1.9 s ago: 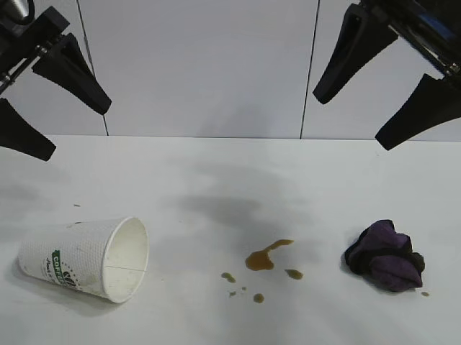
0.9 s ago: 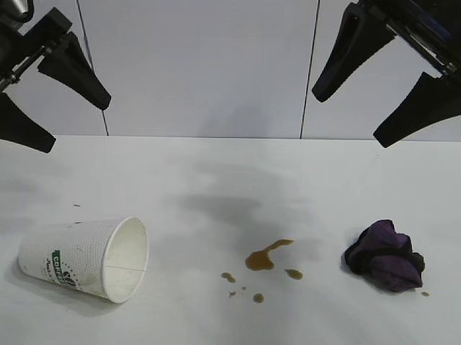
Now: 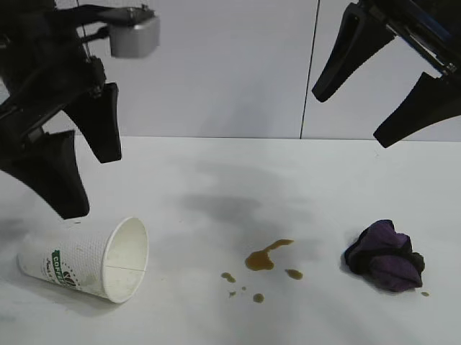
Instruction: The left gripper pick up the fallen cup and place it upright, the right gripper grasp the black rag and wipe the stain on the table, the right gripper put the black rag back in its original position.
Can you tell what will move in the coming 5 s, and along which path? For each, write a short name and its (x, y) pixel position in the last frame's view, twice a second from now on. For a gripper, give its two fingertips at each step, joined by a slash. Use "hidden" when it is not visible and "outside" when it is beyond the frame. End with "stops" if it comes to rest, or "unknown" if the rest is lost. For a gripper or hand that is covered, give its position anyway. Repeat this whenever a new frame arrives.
white paper coffee cup: (86, 259) (86, 259) (86, 259) (86, 257) (89, 252) (97, 246) (139, 174) (118, 114) (80, 141) (81, 167) (82, 193)
robot's left gripper: (104, 177)/(76, 211) (105, 181)/(69, 219) (114, 219)/(82, 255) (121, 250)/(90, 287) (132, 243)/(103, 283) (132, 247)/(110, 280) (180, 153)/(174, 182) (133, 60)/(136, 70) (82, 120)/(88, 139) (81, 126)/(86, 150) (90, 168)/(95, 188)

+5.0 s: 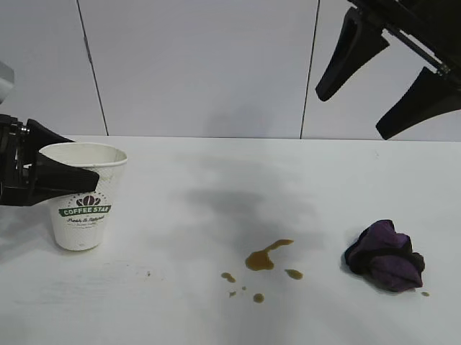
robot's left gripper: (90, 167)/(95, 188) (91, 163)/(97, 186) (87, 170)/(92, 197) (76, 187)/(79, 212) (42, 210)/(46, 233) outside outside stops
robot's right gripper: (335, 106)/(372, 129) (334, 105)/(372, 127) (334, 103)/(371, 126) (334, 103)/(371, 126) (334, 103)/(371, 126) (334, 103)/(371, 126) (334, 103)/(371, 126) (335, 105)/(372, 128) (339, 110)/(377, 132) (340, 110)/(378, 131) (360, 170)/(397, 180)

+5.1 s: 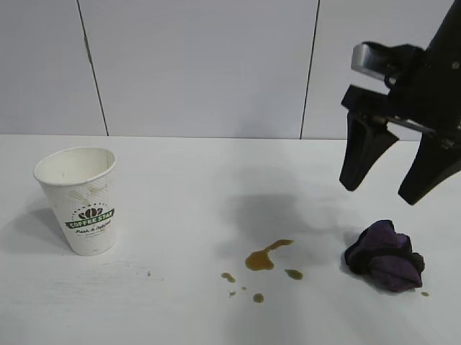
black and purple rag: (385, 257) (385, 257) (386, 257) (383, 226) (308, 232) (238, 284) (228, 295) (222, 280) (200, 277) (257, 250) (326, 236)
robot's right gripper: (361, 188)/(397, 196) (375, 229)/(410, 229) (380, 263)/(413, 262) (392, 225)/(398, 225) (298, 226)/(305, 226) (226, 274)/(233, 272) (259, 284)/(265, 282) (296, 269)/(302, 268) (201, 270)/(208, 269) (256, 254)/(262, 252) (329, 243)/(335, 242)

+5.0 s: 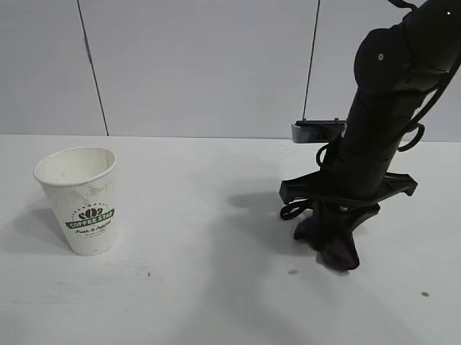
black and purple rag: (326, 236) (334, 244) (342, 252) (377, 255) (352, 259) (306, 264) (301, 264) stops
robot's right gripper: (329, 243)/(335, 242) (246, 294)/(253, 293) (270, 255)/(275, 254) (383, 267)/(389, 266) (345, 264)/(351, 263) (292, 271)/(319, 267) (329, 180)/(363, 179) outside outside stops

